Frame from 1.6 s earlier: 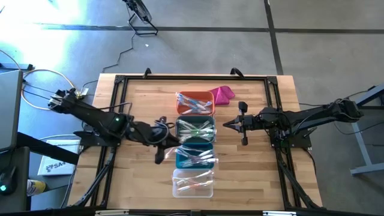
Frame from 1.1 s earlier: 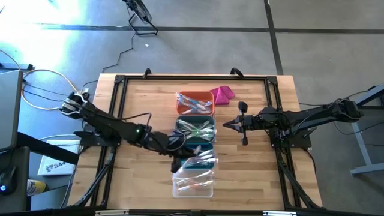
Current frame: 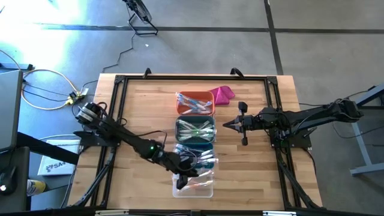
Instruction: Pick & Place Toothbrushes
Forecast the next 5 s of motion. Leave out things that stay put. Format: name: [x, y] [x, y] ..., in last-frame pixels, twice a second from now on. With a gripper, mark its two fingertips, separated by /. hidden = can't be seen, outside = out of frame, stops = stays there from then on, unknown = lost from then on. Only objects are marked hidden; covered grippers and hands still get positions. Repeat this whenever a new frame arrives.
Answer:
robot's left gripper: [199, 174]/[199, 174] [199, 175]/[199, 175] [199, 172]/[199, 177] [198, 174]/[199, 179] [198, 175]/[199, 180] [199, 172]/[200, 177] [198, 167]/[198, 169] [199, 165]/[199, 165] [202, 153]/[202, 153] [202, 159]/[202, 159] [201, 159]/[201, 159]
robot's right gripper: [223, 125]/[223, 125] [223, 125]/[223, 125] [223, 125]/[223, 125] [223, 125]/[223, 125] [223, 125]/[223, 125] [223, 125]/[223, 125] [223, 125]/[223, 125] [223, 125]/[223, 125] [223, 125]/[223, 125] [223, 125]/[223, 125] [224, 117]/[224, 116]

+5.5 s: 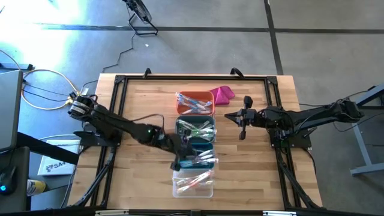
robot's left gripper: [197, 154]/[197, 154] [187, 147]/[187, 147] [171, 142]/[171, 142] [159, 139]/[159, 139] [151, 139]/[151, 139] stops

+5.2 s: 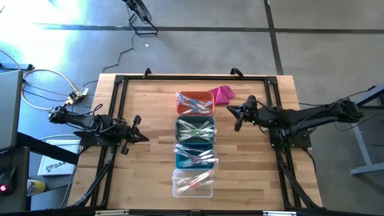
wrapped white toothbrush: [215, 127] [215, 127] [215, 126] [216, 126] [216, 125] [229, 124] stops
robot's right gripper: [228, 107]/[228, 107] [219, 114]/[219, 114] [216, 119]/[216, 119] [214, 118]/[214, 118] [219, 119]/[219, 119] [236, 119]/[236, 119] [230, 120]/[231, 120] [228, 125]/[232, 124] [225, 128]/[229, 126] stops

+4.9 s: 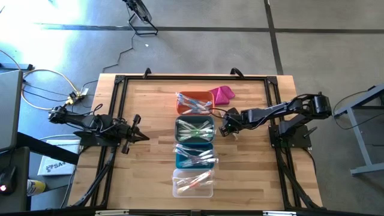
wrapped white toothbrush: [229, 125] [224, 121] [219, 119] [207, 127] [198, 139] [193, 148] [193, 149] [194, 155] [195, 162] stops
robot's right gripper: [228, 127]/[228, 127] [229, 123]/[229, 123] [221, 121]/[221, 121] [210, 129]/[210, 129] [201, 141]/[201, 141] [196, 151]/[196, 150] [196, 150]/[197, 150] [196, 154]/[196, 154] [196, 158]/[196, 155] [205, 146]/[205, 145] [226, 128]/[226, 128]

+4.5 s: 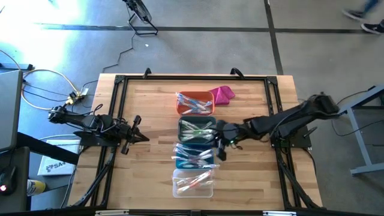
robot's left gripper: [149, 141]/[149, 141] [149, 139]/[149, 139] [152, 132]/[152, 132] stops
robot's right gripper: [205, 146]/[205, 145] [226, 128]/[226, 128] [224, 128]/[224, 128] [219, 130]/[219, 130] [214, 132]/[214, 132] [218, 134]/[218, 134] [223, 151]/[223, 151] [225, 154]/[225, 154] [225, 156]/[225, 156] [226, 146]/[226, 146] [227, 129]/[227, 129]

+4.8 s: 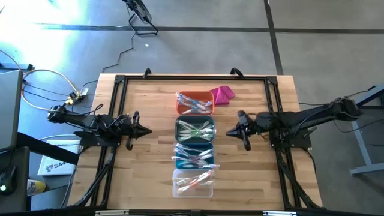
robot's right gripper: [226, 135]/[226, 135] [231, 121]/[231, 121] [242, 113]/[242, 113] [249, 109]/[249, 109] [256, 103]/[256, 103] [255, 104]/[255, 104] [244, 116]/[244, 116] [241, 119]/[241, 119] stops

